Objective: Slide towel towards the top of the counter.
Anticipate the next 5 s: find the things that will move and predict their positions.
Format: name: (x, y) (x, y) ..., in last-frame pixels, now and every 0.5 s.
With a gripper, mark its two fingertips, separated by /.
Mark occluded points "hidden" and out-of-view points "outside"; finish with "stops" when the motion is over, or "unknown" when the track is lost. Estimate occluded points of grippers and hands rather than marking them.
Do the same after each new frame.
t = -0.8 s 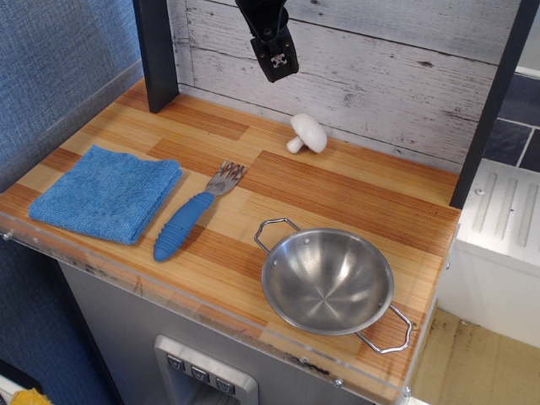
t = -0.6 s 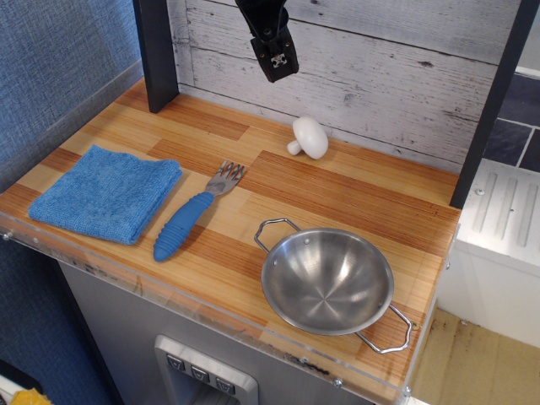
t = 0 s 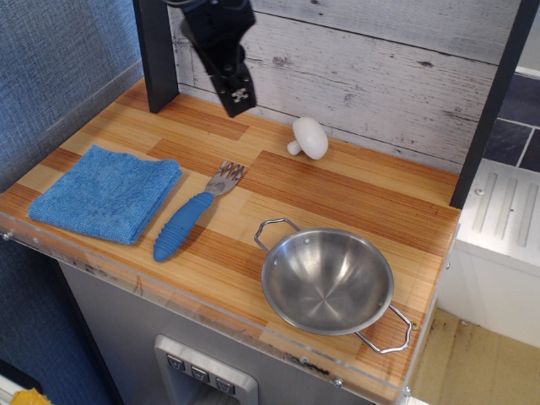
blue towel: (106, 194) (106, 194) (106, 194) (107, 194) (108, 193) (133, 178) (165, 153) (198, 131) (207, 130) (207, 133) (205, 135)
black robot gripper: (242, 113)/(216, 84) (176, 139)/(148, 109) (129, 178)/(96, 142) (106, 204)/(71, 167) (111, 218)/(78, 186) (139, 203)/(105, 176) (170, 175)/(138, 150) (206, 148)/(175, 124) (218, 147)/(186, 121) (229, 116)/(196, 89) (239, 69)/(204, 41)

